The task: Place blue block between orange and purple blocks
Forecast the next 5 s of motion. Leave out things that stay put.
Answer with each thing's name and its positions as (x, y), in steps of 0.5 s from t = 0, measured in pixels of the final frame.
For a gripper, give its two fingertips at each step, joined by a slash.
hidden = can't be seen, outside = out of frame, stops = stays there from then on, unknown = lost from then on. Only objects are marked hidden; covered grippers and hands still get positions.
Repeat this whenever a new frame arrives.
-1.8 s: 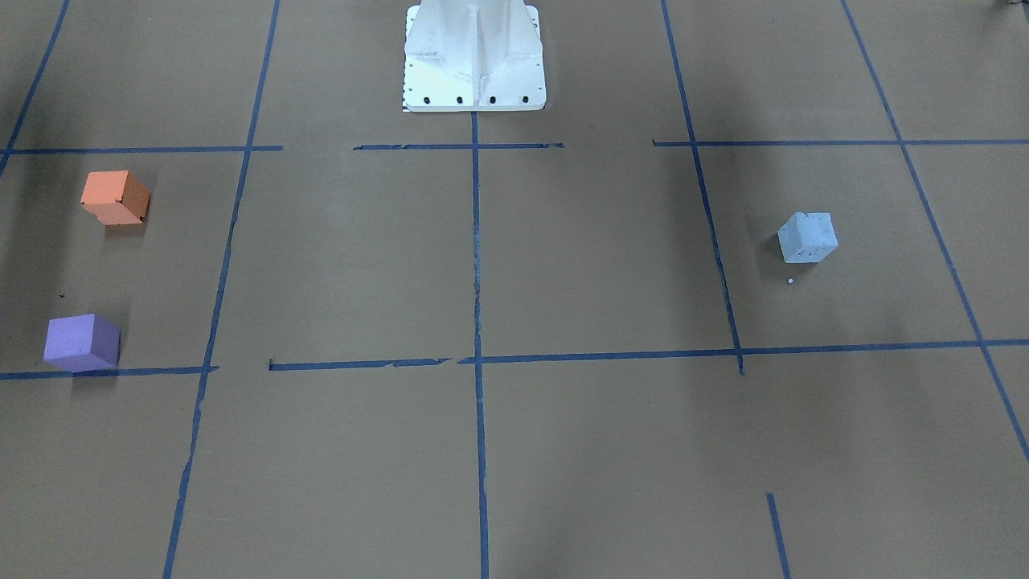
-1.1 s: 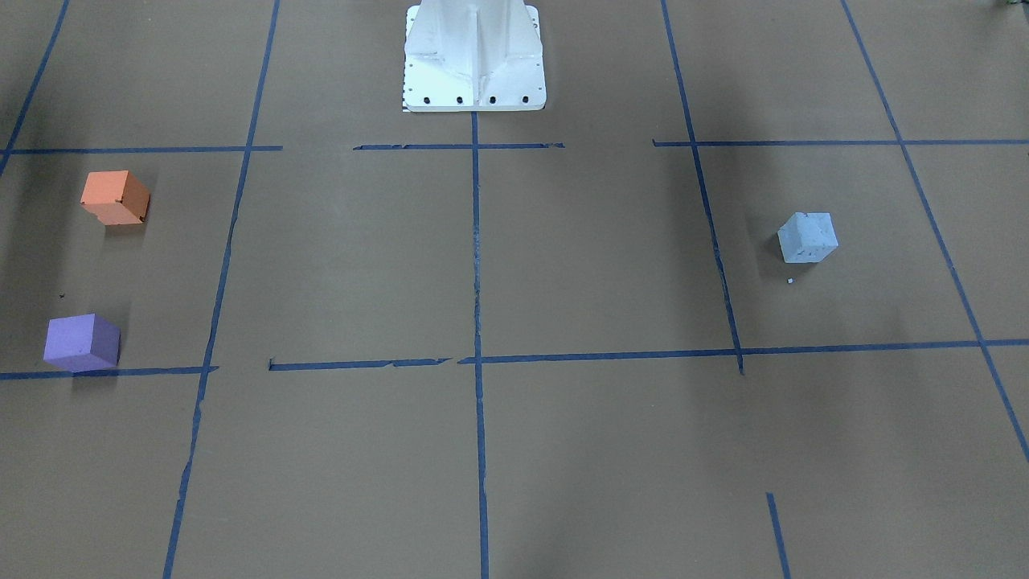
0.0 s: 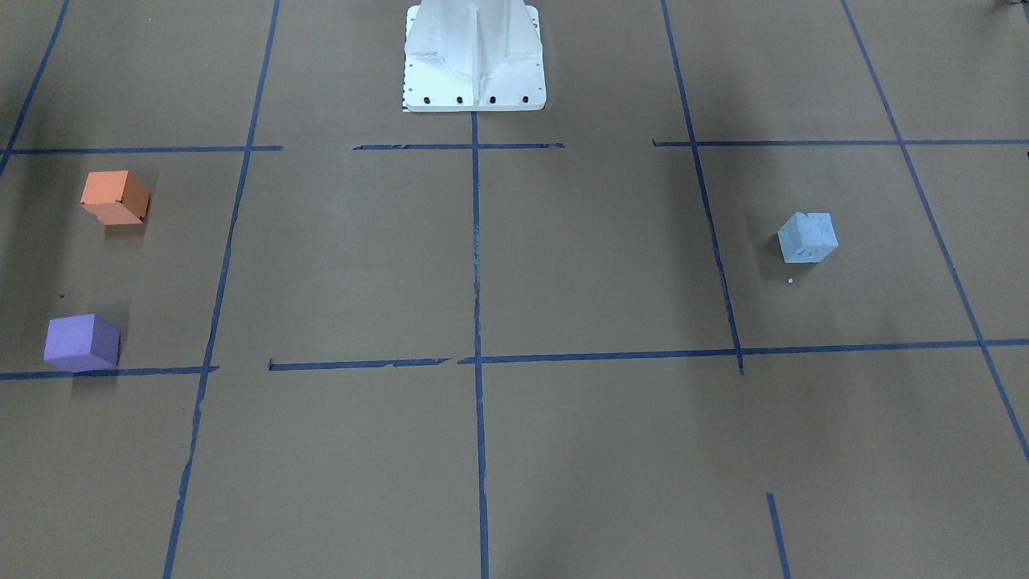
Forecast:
light blue block: (807, 238) (807, 238) (807, 238) (807, 238) (807, 238) (801, 239) (746, 240) (620, 241) (495, 243) (471, 247) (466, 252)
robot's left gripper: outside outside/(1017, 166) (969, 212)/(913, 203) (859, 233)/(806, 228) (841, 242)/(789, 237) (831, 251)/(782, 247) (767, 256)/(738, 253) (580, 242)/(548, 236) (493, 251)/(462, 248) (491, 263)/(461, 261) (487, 263)/(447, 259)

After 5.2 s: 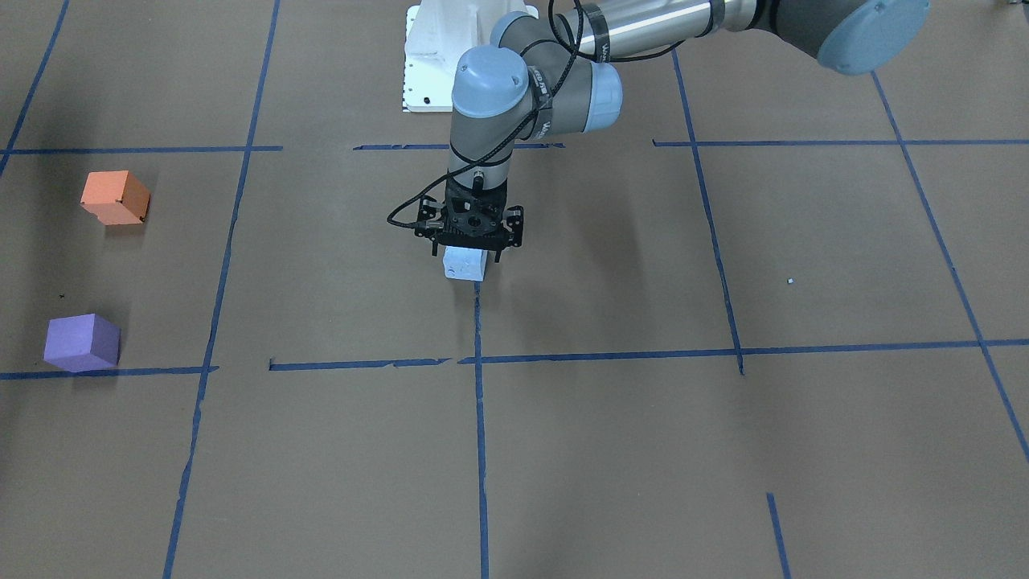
light blue block: (465, 254) (465, 254) (465, 254) (465, 254) (465, 254) (465, 254) (465, 254) (463, 255) (439, 250) (335, 240) (190, 233)
robot's left gripper: (493, 261)/(437, 254) (530, 233)/(470, 222) (664, 197)/(604, 181) (847, 186)/(784, 164) (892, 182)/(828, 160) stops
robot's right gripper: outside (32, 212)/outside (204, 237)/(148, 239) (415, 235)/(360, 230) (497, 253)/(443, 241) (495, 253)/(442, 239) (489, 254)/(437, 241) (485, 256)/(436, 244) (472, 255)/(440, 247) (361, 223)/(329, 217) (217, 223)/(180, 220)

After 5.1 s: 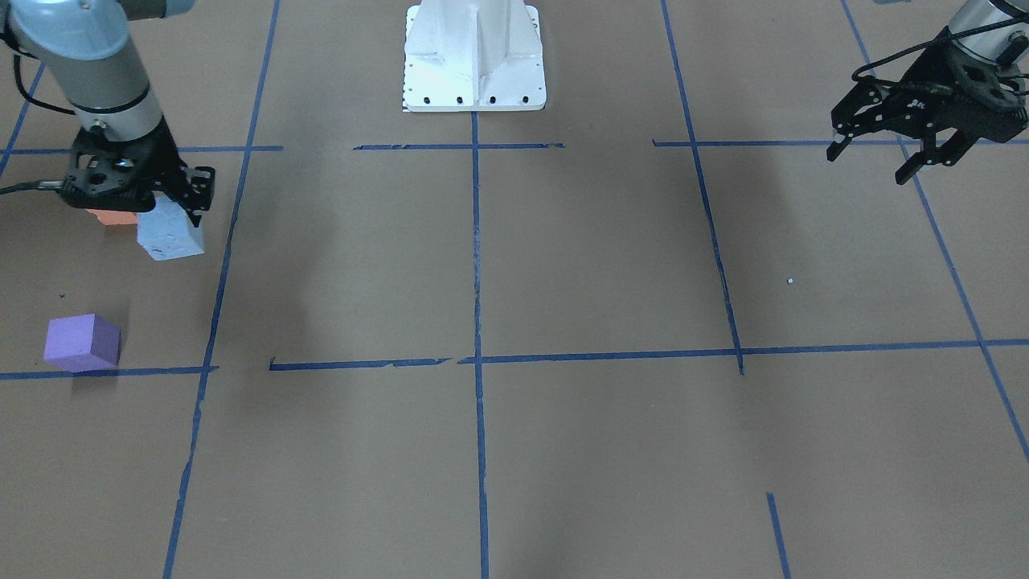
light blue block: (170, 232) (122, 241) (89, 252) (91, 266) (94, 271) (96, 275) stops
robot's left gripper: (895, 181)/(831, 160) (894, 180)/(830, 159) (894, 179)/(829, 157) (894, 178)/(830, 157) (894, 178)/(830, 156) (894, 177)/(830, 155) (894, 177)/(830, 155) (894, 177)/(830, 155) (894, 177)/(830, 155) (899, 178)/(834, 157) (955, 177)/(888, 158)
robot's right gripper: (198, 224)/(160, 221) (120, 233)/(83, 233) (115, 242)/(81, 240) (117, 259)/(84, 255) (122, 270)/(90, 264) (123, 275)/(92, 269) (128, 274)/(96, 268) (130, 273)/(97, 267) (136, 272)/(80, 262) (112, 245)/(53, 236) (32, 234)/outside

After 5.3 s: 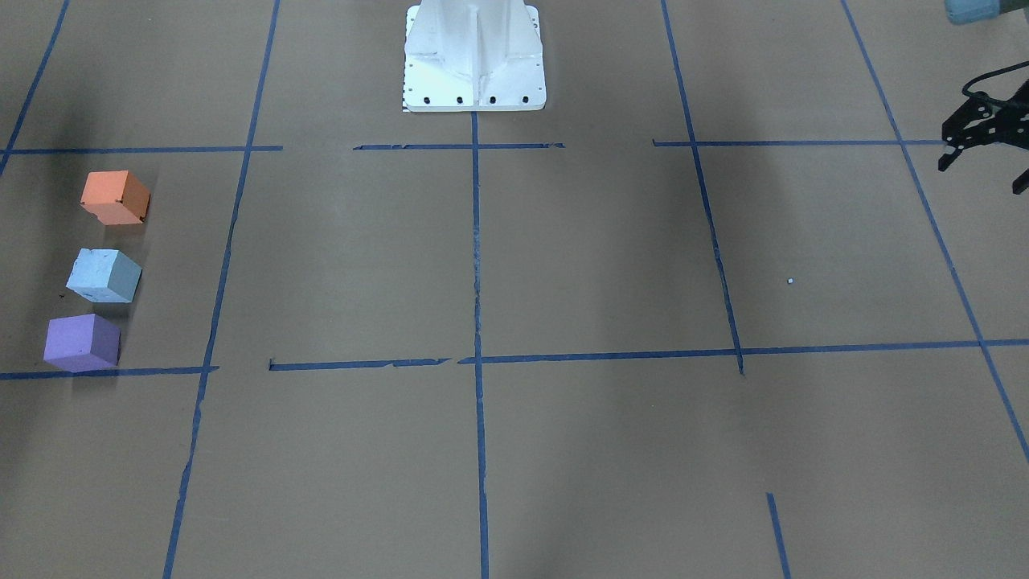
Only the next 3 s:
robot's left gripper: (1014, 190)/(945, 169) outside/(996, 158) outside/(1017, 156) outside outside stops

